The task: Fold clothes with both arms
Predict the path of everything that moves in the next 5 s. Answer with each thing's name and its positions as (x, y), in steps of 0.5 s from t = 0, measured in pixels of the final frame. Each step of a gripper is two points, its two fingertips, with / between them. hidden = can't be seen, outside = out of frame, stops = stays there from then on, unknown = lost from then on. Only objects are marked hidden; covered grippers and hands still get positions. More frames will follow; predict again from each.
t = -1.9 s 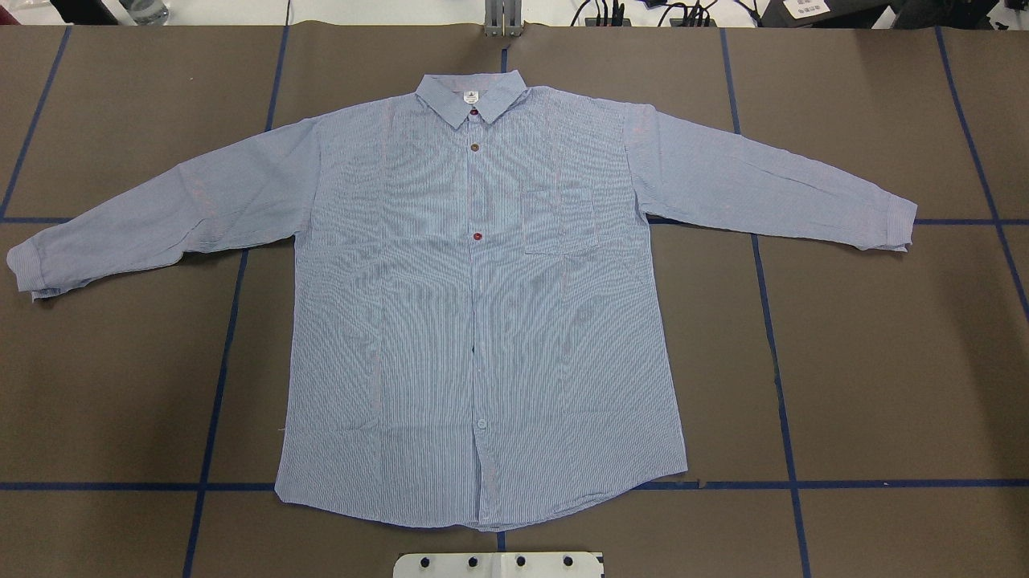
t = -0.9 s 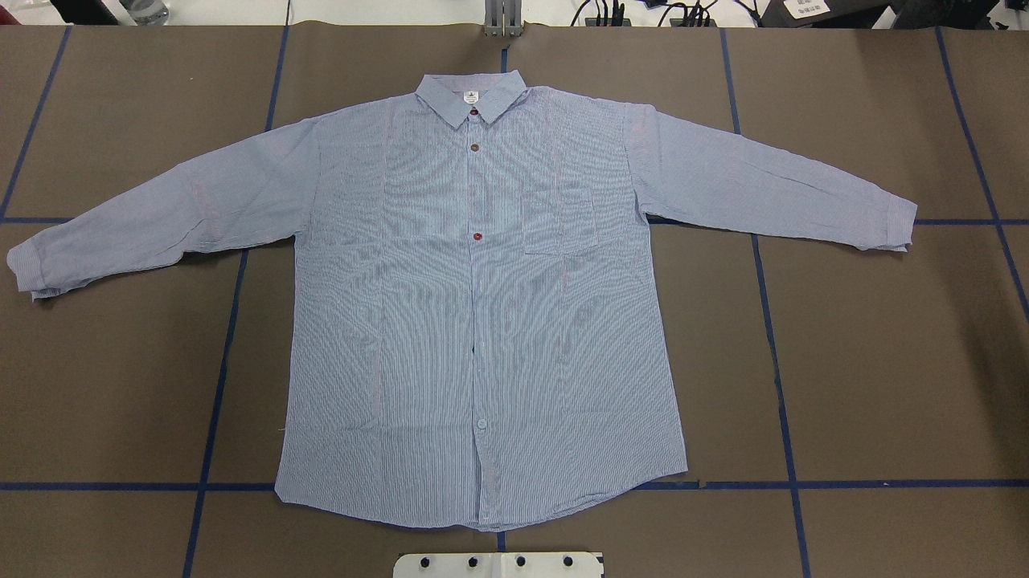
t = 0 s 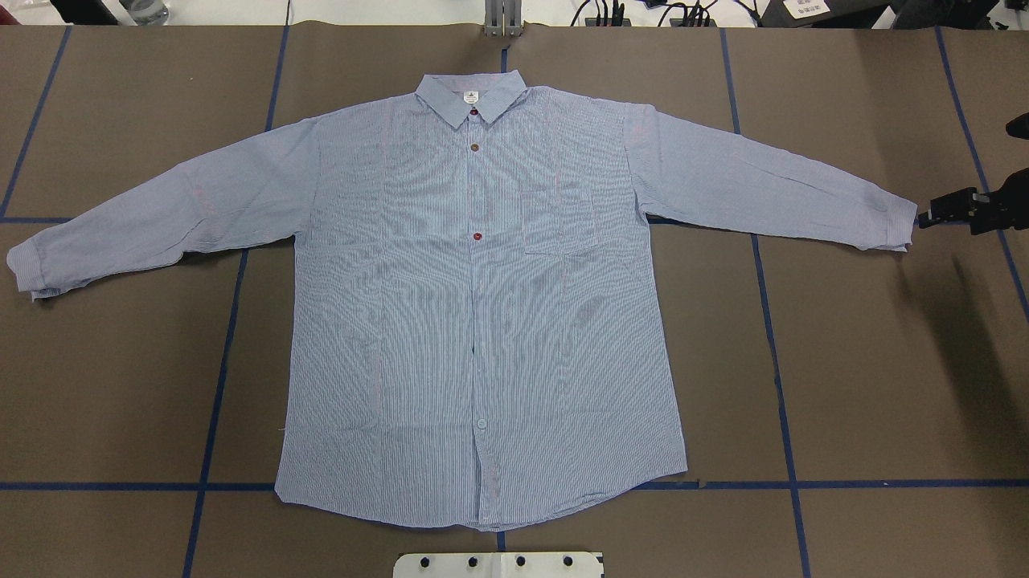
blue striped shirt: (474, 287) (474, 287) (474, 287) (474, 287) (474, 287) (474, 287) (474, 287) (470, 286) (459, 290) (448, 297) (448, 298)
robot's right gripper: (923, 222)/(972, 228) (904, 239)/(946, 244) (887, 245)/(923, 249) (881, 240)/(911, 243) (879, 237)/(905, 240) (892, 238)/(892, 238) (890, 210)/(890, 210) (840, 127)/(841, 127) (676, 88)/(677, 88) (494, 87)/(495, 87) (435, 95)/(436, 95)

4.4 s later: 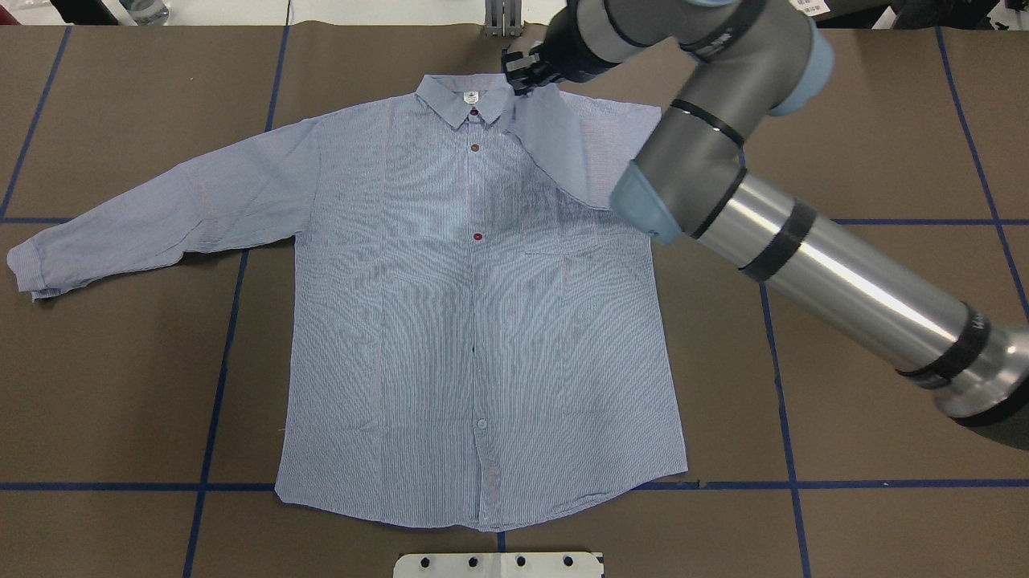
robot's right gripper: (518, 88)/(519, 88) (437, 91)/(438, 91) (422, 134)/(423, 134) (406, 162)/(407, 162) (397, 178)/(398, 178) (382, 188)/(396, 183) (355, 196)/(405, 178) (376, 189)/(432, 179) (409, 184)/(462, 186) (420, 187)/(457, 189) (427, 179)/(428, 179)

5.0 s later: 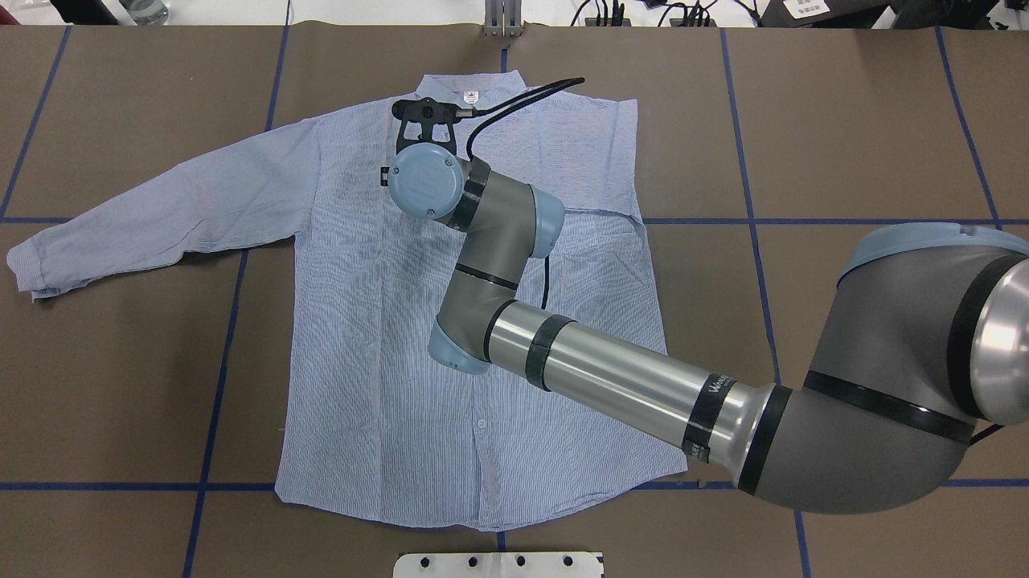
robot's right gripper: (427, 179)/(428, 179) (423, 167)/(423, 167) (407, 169)/(408, 169) (399, 179)/(399, 179) (407, 173)/(408, 172) (396, 191)/(412, 167) (376, 173)/(418, 136) (369, 138)/(428, 125) (405, 149)/(460, 146) (419, 160)/(456, 160) (420, 168)/(457, 168)

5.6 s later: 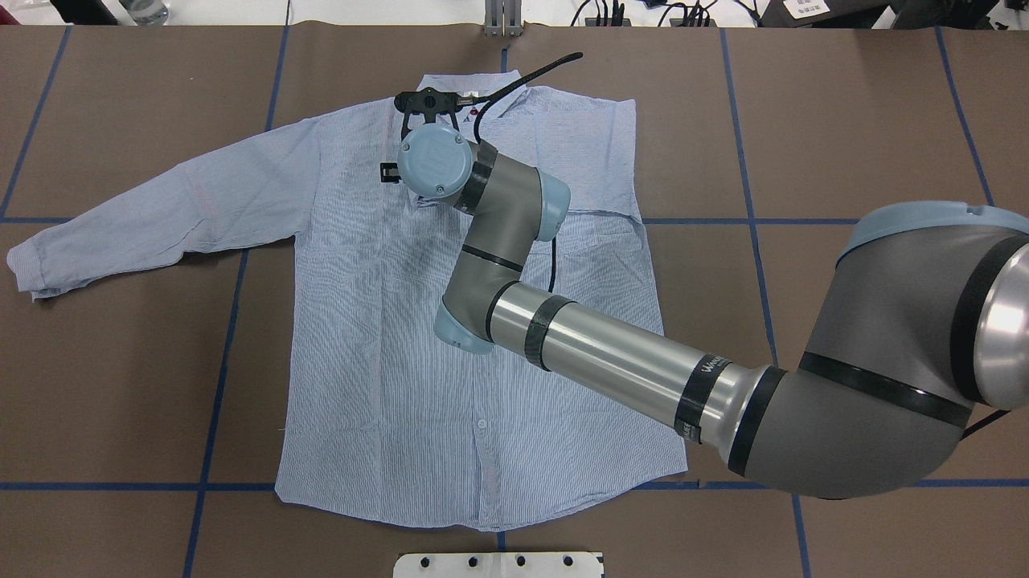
robot's left gripper: outside outside outside outside outside outside outside outside outside/(21, 233) outside/(20, 252) (6, 276)/(43, 269)
robot's right gripper: (412, 176)/(448, 175) (404, 181)/(440, 180) (395, 185)/(432, 184) (363, 202)/(401, 200) (324, 210)/(362, 207) (302, 177)/(350, 175) (361, 151)/(429, 148) (525, 136)/(597, 117) (691, 137)/(767, 123) (766, 160)/(844, 153) (778, 168)/(856, 163)

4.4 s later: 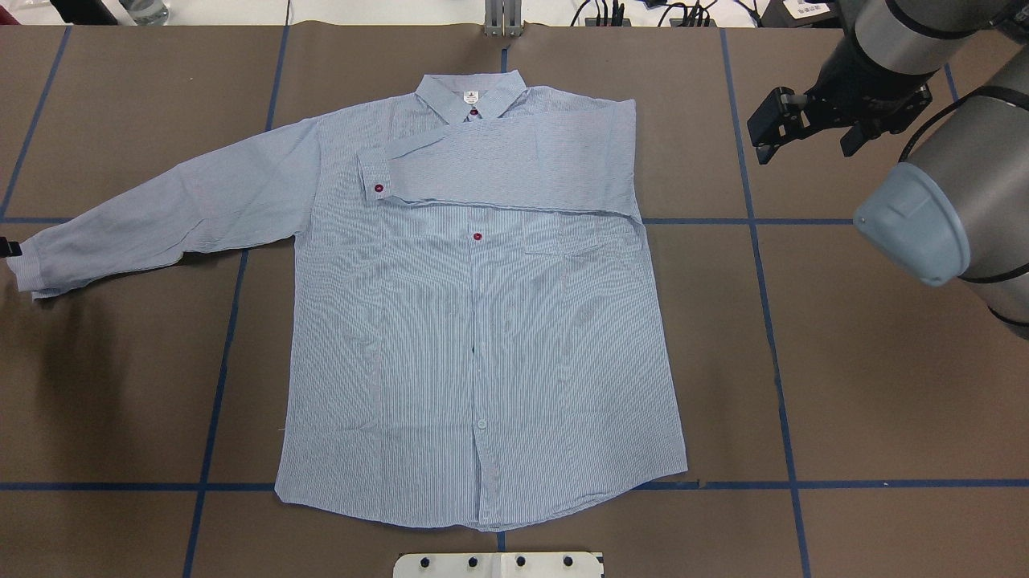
robot's left gripper: outside/(20, 250) (4, 275)/(41, 268) (13, 278)/(46, 273) (17, 278)/(45, 274) (16, 278)/(43, 274) (10, 279)/(37, 274) (1, 283)/(26, 279) (4, 281)/(24, 278) (10, 279)/(25, 276) (14, 277)/(25, 274) (20, 274)/(23, 274)
robot's right gripper: (761, 158)/(839, 150) (778, 168)/(856, 163) stops

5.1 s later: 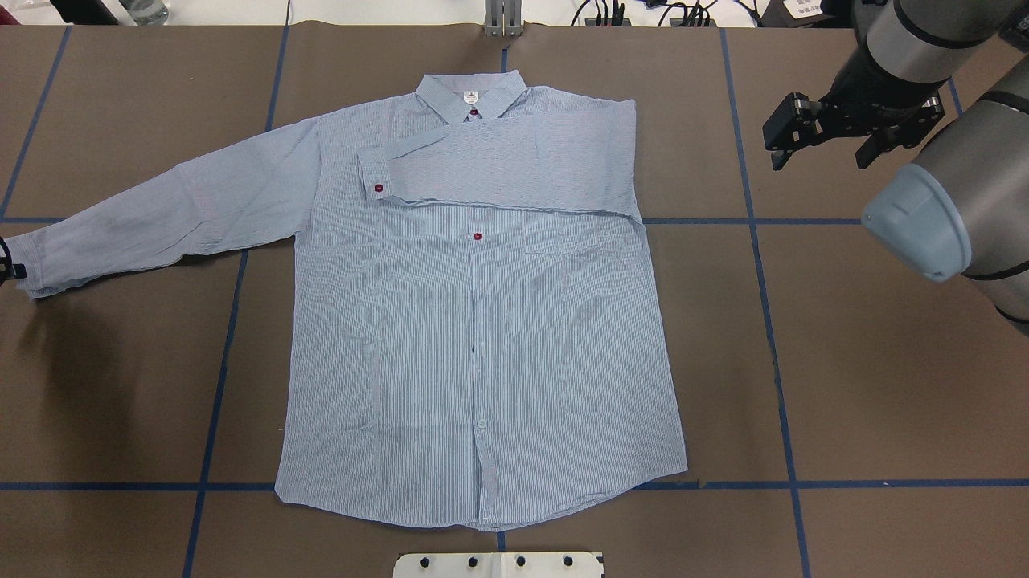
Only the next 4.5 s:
blue striped shirt: (447, 299) (448, 299) (456, 299) (466, 300) (475, 305) stops
robot's left gripper: (24, 271)/(24, 271) (48, 250)/(49, 249) (113, 179)/(113, 179) (210, 95)/(210, 95) (340, 74)/(340, 74) (421, 72)/(421, 71) (473, 96)/(473, 96) (537, 176)/(538, 175) (575, 195)/(575, 195) (585, 196)/(618, 184)
robot's right gripper: (777, 165)/(855, 163) (781, 164)/(859, 162) (795, 172)/(873, 171) (842, 159)/(920, 150) (887, 161)/(963, 149) stops

